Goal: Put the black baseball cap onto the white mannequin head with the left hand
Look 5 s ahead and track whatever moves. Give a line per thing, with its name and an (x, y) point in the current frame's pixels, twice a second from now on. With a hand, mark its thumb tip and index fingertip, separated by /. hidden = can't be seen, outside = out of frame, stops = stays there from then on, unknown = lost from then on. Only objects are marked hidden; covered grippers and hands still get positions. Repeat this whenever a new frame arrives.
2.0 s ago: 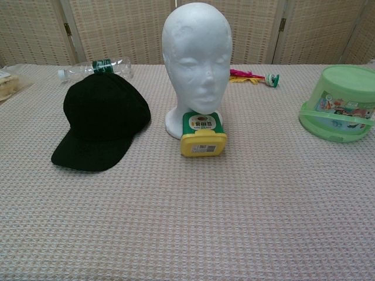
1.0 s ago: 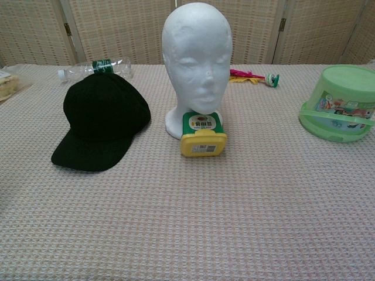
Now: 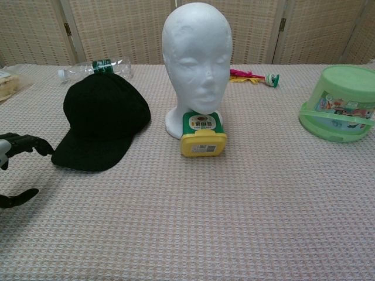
black baseball cap: (102, 121) (102, 121) (102, 121) (102, 121) (102, 121) (103, 121) (105, 117) (93, 93) (85, 80) (63, 60) (62, 29)
left robot hand: (38, 190)/(53, 153) (52, 181)/(67, 145) (65, 174)/(77, 139) (70, 177)/(80, 144) (78, 174)/(86, 146) (84, 166)/(90, 143) (86, 161)/(83, 145) (71, 134)/(66, 128) (44, 114)/(42, 103) (15, 84)/(12, 70) outside

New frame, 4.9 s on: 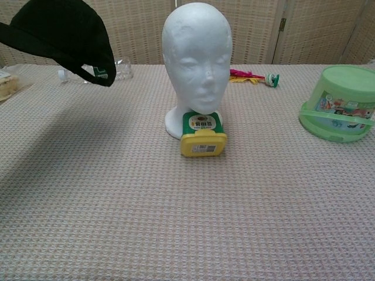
black baseball cap: (62, 36) (63, 2) (82, 0) (121, 0) (156, 0) (183, 0) (194, 2) (198, 11) (200, 27) (203, 36) (202, 37)
left robot hand: outside outside outside outside outside outside outside (170, 7)/(173, 0) (169, 33)/(173, 12) (152, 49)/(164, 9) (109, 49)/(120, 4)

